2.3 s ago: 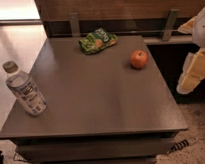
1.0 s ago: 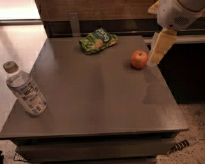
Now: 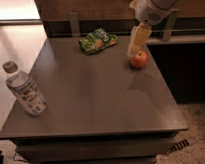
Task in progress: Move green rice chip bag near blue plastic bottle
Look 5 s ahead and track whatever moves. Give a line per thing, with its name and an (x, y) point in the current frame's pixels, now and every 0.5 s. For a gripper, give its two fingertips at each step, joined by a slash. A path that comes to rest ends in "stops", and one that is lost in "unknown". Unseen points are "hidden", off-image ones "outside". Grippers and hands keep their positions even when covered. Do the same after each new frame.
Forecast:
robot gripper: (131, 55)/(130, 6) (125, 52)/(123, 8) (118, 48)/(116, 10) (112, 47)/(109, 13) (105, 50)/(102, 18) (98, 53)/(95, 23) (94, 54)/(92, 29) (92, 54)/(91, 35) (90, 53)/(89, 42) stops

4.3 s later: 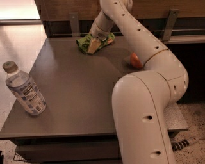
green rice chip bag: (95, 41) (95, 41) (95, 41) (95, 41) (95, 41) (95, 41) (95, 40) (96, 37) (97, 33) (95, 37) (94, 48)
robot gripper: (90, 53)/(89, 43) (90, 53)/(89, 43) (90, 53)/(89, 43) (90, 53)/(89, 43) (90, 53)/(89, 43) (90, 53)/(89, 42) (90, 52)/(90, 41) (91, 48)/(90, 38) (91, 45)/(91, 35) (88, 52)/(88, 42) (89, 65)/(87, 54)

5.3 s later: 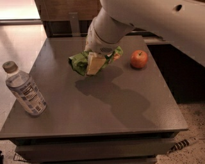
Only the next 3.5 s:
green rice chip bag: (94, 58) (91, 71) (84, 79) (77, 84) (69, 89) (68, 89) (68, 91) (70, 94)
robot gripper: (90, 75)/(88, 63) (90, 89)/(86, 77) (85, 98)/(81, 86) (79, 104)/(74, 92) (73, 110)/(67, 98) (72, 109)/(63, 94) (70, 108)/(52, 83) (80, 112)/(43, 69)

